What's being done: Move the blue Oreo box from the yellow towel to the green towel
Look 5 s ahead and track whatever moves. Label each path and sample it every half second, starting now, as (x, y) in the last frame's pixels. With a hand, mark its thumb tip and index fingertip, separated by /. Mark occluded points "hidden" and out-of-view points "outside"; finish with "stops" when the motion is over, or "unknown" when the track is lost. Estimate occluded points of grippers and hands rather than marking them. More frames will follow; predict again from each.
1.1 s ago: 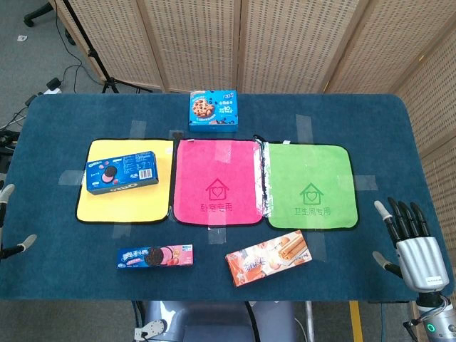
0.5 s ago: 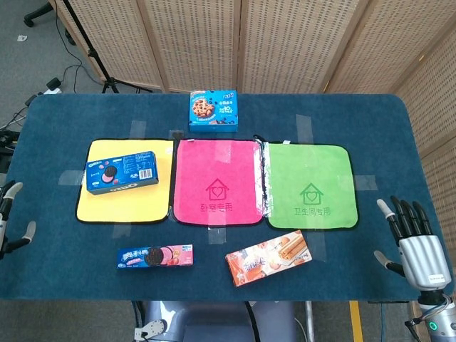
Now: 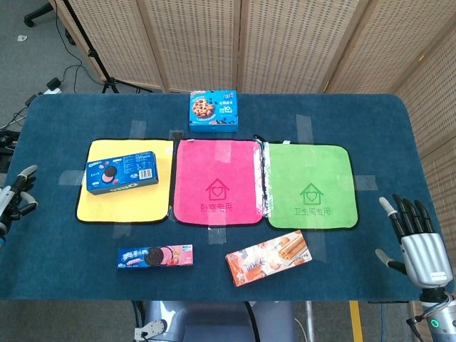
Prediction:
blue Oreo box: (122, 172) (122, 172) (123, 173) (153, 174) (193, 180) (217, 184) (225, 186) stops
left robot hand: (35, 204)/(36, 167) (63, 182)/(64, 155) (79, 180)/(80, 158) (112, 181)/(116, 157) (153, 183)/(159, 158) (168, 180)/(164, 148) (142, 181)/(121, 136) (54, 210)/(23, 155) (34, 221)/(1, 168) (37, 221)/(7, 168) (39, 219)/(12, 166)
right robot hand: (377, 250)/(380, 198) (380, 248)/(385, 196) (380, 248)/(386, 195) (381, 248)/(388, 195) (384, 246)/(393, 193) (385, 245)/(395, 192) (378, 243)/(384, 190) (335, 234)/(321, 183) (259, 225)/(224, 187) (205, 210)/(185, 182) (190, 208)/(174, 187)

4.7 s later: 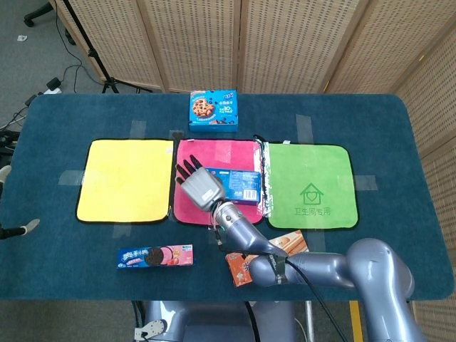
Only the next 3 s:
blue Oreo box: (225, 186) (225, 186) (230, 186) (258, 181) (298, 177) (323, 177) (326, 177)
left robot hand: (38, 220)/(10, 167) (40, 219)/(13, 166) (41, 218)/(14, 165) (44, 219)/(18, 166) (48, 222)/(25, 169) (51, 226)/(29, 171) (51, 227)/(28, 172)
right robot hand: (194, 204)/(177, 179) (188, 210)/(172, 193) (197, 207)/(182, 193) (225, 198)/(212, 182) (261, 191)/(251, 173) (283, 187)/(268, 162) (282, 187)/(256, 152)

